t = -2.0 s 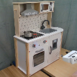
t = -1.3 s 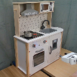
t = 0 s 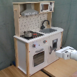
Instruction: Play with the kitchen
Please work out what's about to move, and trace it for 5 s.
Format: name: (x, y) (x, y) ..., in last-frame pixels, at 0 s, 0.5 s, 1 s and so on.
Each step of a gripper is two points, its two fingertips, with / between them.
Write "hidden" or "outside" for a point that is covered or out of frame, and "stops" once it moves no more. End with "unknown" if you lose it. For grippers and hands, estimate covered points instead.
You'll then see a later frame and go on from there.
gripper: (55, 50)/(60, 48) (55, 45)/(60, 43) (55, 40)/(61, 38) (57, 34)/(62, 32) (59, 28)/(64, 27) (61, 22)/(67, 21) (63, 16)/(68, 15) (61, 13)/(66, 12) (58, 11)/(63, 11) (56, 11)/(61, 10) (54, 11)/(59, 10)

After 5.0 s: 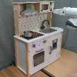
gripper: (54, 11)/(59, 10) (53, 11)/(57, 10) (51, 10)/(56, 10) (49, 10)/(53, 9) (46, 9)/(51, 9) (44, 10)/(49, 10) (42, 10)/(47, 10) (40, 10)/(45, 9) (42, 9)/(42, 9) (43, 10)/(43, 10) (44, 10)/(44, 10)

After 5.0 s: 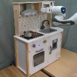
white toy microwave door: (48, 7) (48, 7) (49, 7) (50, 7) stops
gripper: (44, 10)/(44, 10) (46, 10)/(46, 10) (47, 10)/(47, 10) (49, 10)/(49, 10) (47, 9)/(51, 10) (50, 5)/(54, 6) outside/(59, 1) outside outside outside outside

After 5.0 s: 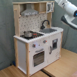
gripper: outside outside outside/(56, 1) outside/(55, 3) outside/(53, 3) outside/(52, 3) outside/(50, 4) outside/(49, 5) outside/(49, 7) (47, 2)/(47, 9) (45, 5)/(45, 12)

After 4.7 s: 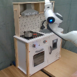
white toy microwave door: (50, 7) (50, 7) (50, 7) (50, 7) (50, 7) (50, 7) (51, 7) (53, 8) (54, 8) (56, 8) (57, 8)
gripper: (46, 3)/(46, 10) (44, 5)/(44, 12) (44, 5)/(43, 12) (43, 9)/(43, 9) (43, 8)/(43, 8) (44, 9)/(44, 9) (48, 8)/(48, 8) (52, 7)/(52, 7) (54, 8)/(54, 8) (56, 8)/(56, 8) (58, 8)/(58, 8)

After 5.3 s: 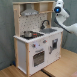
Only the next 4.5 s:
gripper: (59, 8)/(59, 8) (59, 8)/(59, 8) (60, 5)/(58, 12) (57, 5)/(56, 12) (55, 6)/(55, 13) (53, 7)/(54, 14) (51, 10)/(53, 17) (48, 16)/(51, 22) (47, 22)/(50, 27) (47, 27)/(51, 31)

